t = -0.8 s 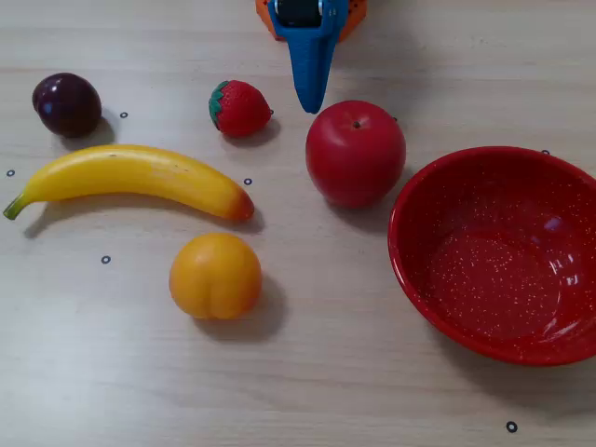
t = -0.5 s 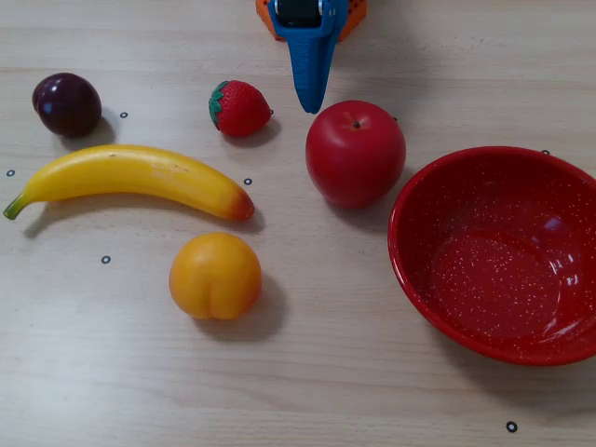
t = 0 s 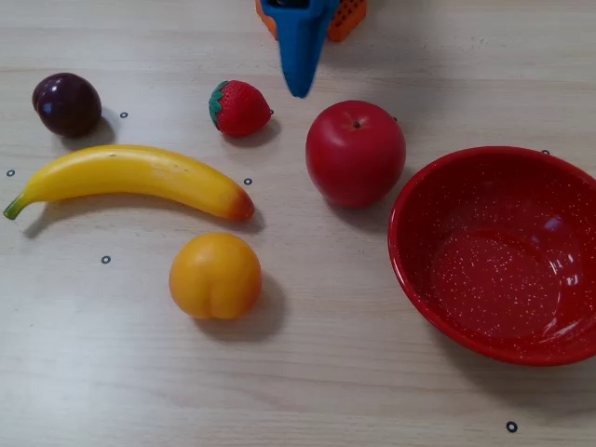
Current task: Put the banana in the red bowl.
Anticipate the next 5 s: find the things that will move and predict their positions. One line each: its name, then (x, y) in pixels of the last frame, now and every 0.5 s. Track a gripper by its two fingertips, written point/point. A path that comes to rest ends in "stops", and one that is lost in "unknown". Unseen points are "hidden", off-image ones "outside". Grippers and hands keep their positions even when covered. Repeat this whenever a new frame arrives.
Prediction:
yellow banana: (131, 176) (131, 176) (131, 176) (131, 176) (131, 176) (131, 177) (132, 184) (136, 185) (229, 147) (322, 108) (414, 70)
blue robot gripper: (298, 97)/(303, 94) (223, 99)/(230, 95) (160, 132)/(186, 101) (112, 165)/(150, 109) (128, 188)/(150, 120) (141, 209)/(159, 141) (150, 223)/(162, 164) (155, 217)/(164, 168) (246, 185)/(245, 139) (338, 154)/(325, 110) (430, 122)/(406, 82)

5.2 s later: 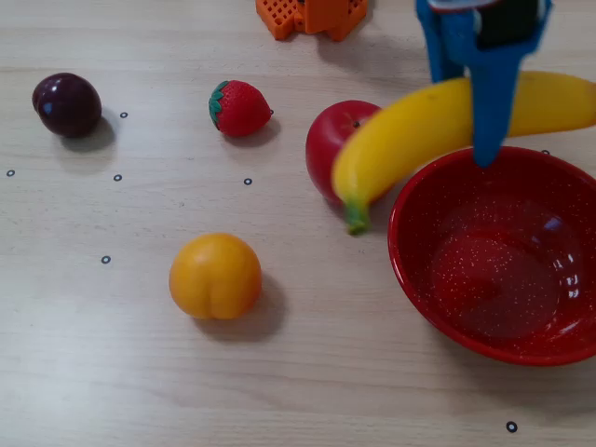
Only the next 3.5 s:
yellow banana: (472, 116) (520, 181) (528, 219) (532, 225) (535, 233) (535, 234) (534, 229) (534, 225)
blue robot gripper: (483, 166)/(450, 114) (522, 221)/(484, 166) (548, 262)/(484, 203) (505, 132)/(483, 111) (406, 52)/(401, 47) (337, 55)/(335, 51) (313, 92)/(314, 89) (294, 122)/(298, 119)

